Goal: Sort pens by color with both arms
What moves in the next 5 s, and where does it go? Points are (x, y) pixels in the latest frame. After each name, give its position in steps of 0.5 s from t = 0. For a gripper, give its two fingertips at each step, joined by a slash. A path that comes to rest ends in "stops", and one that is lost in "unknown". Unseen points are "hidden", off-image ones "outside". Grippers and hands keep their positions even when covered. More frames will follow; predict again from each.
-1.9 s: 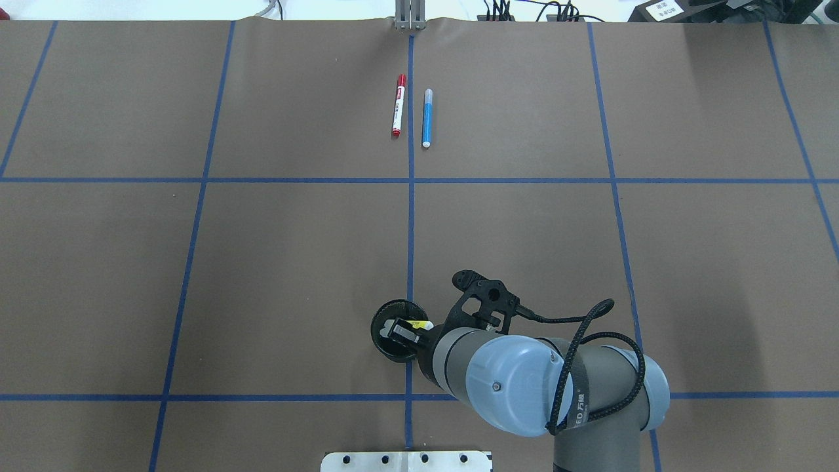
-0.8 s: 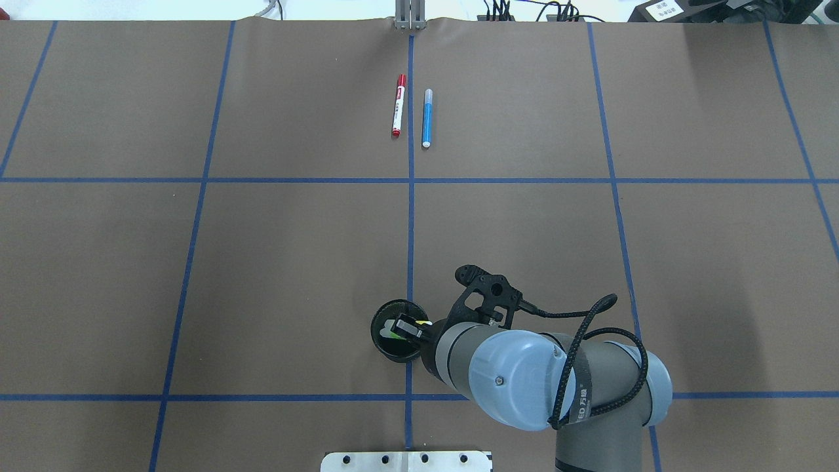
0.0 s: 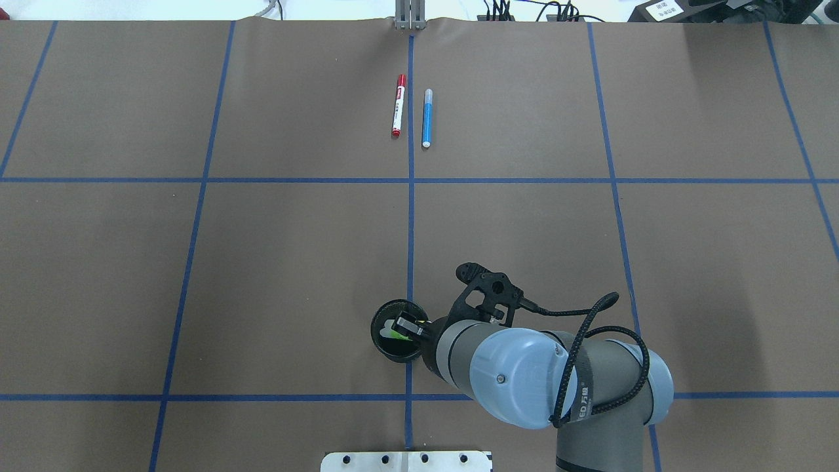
green highlighter pen: (399, 334) (399, 334) (397, 334) (395, 330) (393, 317) (386, 297) (392, 240) (398, 182) (396, 130) hidden hidden
yellow highlighter pen: (410, 324) (410, 324) (407, 326) (399, 333) (395, 331) stops
robot's right gripper: (410, 330)/(430, 340) (412, 331)/(427, 339) (412, 331)/(421, 337) (407, 327)/(416, 333) (406, 314)/(416, 320) (401, 295)/(411, 301) (410, 244)/(420, 251) (410, 179)/(419, 187) (395, 130)/(401, 137) (375, 93)/(381, 101) (369, 85)/(374, 94)

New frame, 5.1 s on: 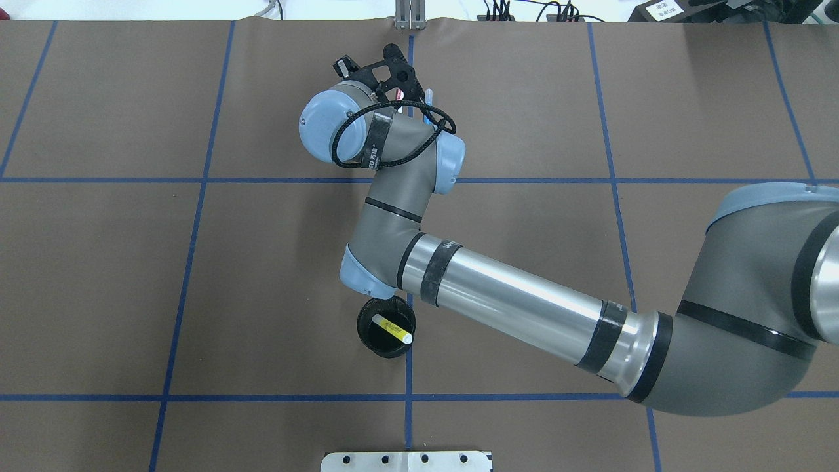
green highlighter pen: hidden (370, 101) (346, 114) (308, 123) (290, 107) (282, 106) (281, 106) (281, 106) (281, 106) hidden (281, 106)
robot's left gripper: outside outside outside outside outside outside/(40, 140) (74, 114)/(133, 106) (189, 145)/(251, 132) (274, 219)/(334, 201) (333, 272)/(393, 259) (361, 276)/(420, 282)
robot's right gripper: (369, 85)/(374, 94) (374, 92)/(379, 100) (357, 108)/(365, 120) (334, 98)/(362, 132) (344, 67)/(383, 103) (398, 49)/(445, 76) (503, 55)/(553, 70) (599, 71)/(648, 73) (632, 91)/(679, 90) stops

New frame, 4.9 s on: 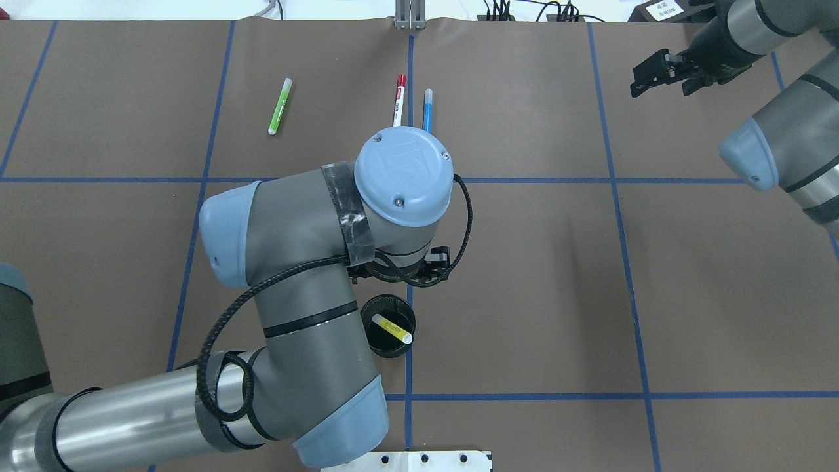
robot's left gripper: (358, 277)/(418, 280) (366, 285)/(424, 296) (371, 302)/(426, 314) (380, 321)/(426, 332) (383, 330)/(428, 341) (388, 331)/(424, 340) (389, 336)/(423, 344) (394, 337)/(421, 344) (395, 338)/(416, 343) stops

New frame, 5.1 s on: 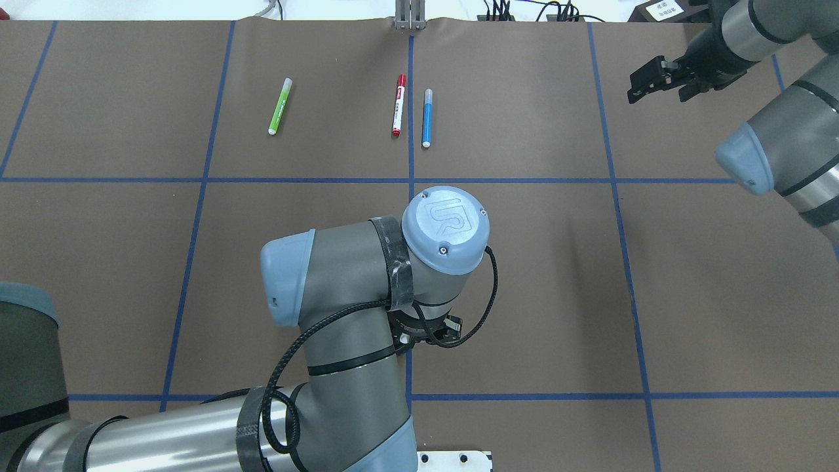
yellow highlighter pen: (389, 328) hidden hidden hidden hidden hidden (241, 87) (219, 61) (214, 56) (233, 65) (254, 85)
black mesh pen cup: (387, 325) (386, 325) (374, 313) stops
robot's left gripper: (399, 339)/(410, 342) (387, 333)/(399, 336) (354, 318)/(367, 321) (335, 304)/(349, 307) (310, 243)/(324, 245) (262, 150)/(275, 152) (232, 94)/(244, 97) (209, 68)/(220, 71) (203, 60)/(213, 62) (227, 80)/(236, 83) (247, 101)/(254, 104)
robot's right gripper: (630, 99)/(678, 97) (631, 99)/(678, 97) (631, 99)/(678, 97) (631, 99)/(679, 97) (631, 99)/(679, 97) (657, 105)/(704, 101) (744, 106)/(794, 92) (815, 109)/outside stops

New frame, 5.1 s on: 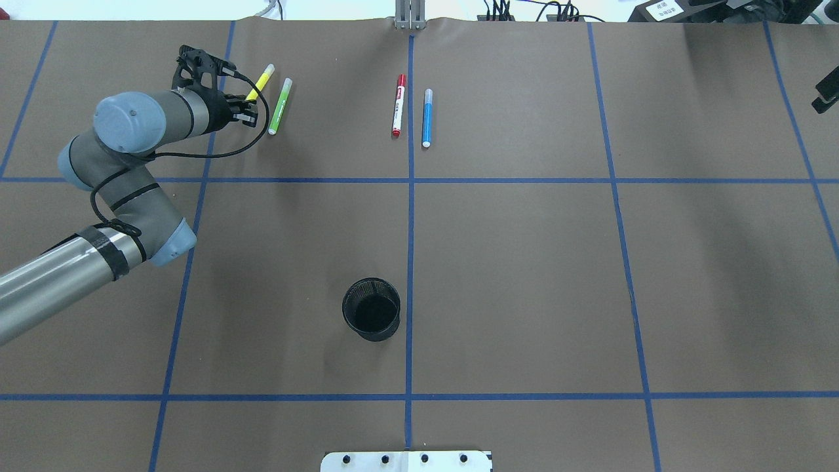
yellow highlighter pen: (257, 88) (276, 94) stops
robot's left gripper: (247, 101)/(255, 105) (238, 98)/(266, 110) (212, 84)/(252, 100) (146, 90)/(195, 104) (32, 116)/(90, 137) outside outside outside outside outside outside
robot's right gripper: (819, 109)/outside (817, 108)/outside (809, 109)/outside (797, 109)/outside (810, 109)/outside outside outside outside stops

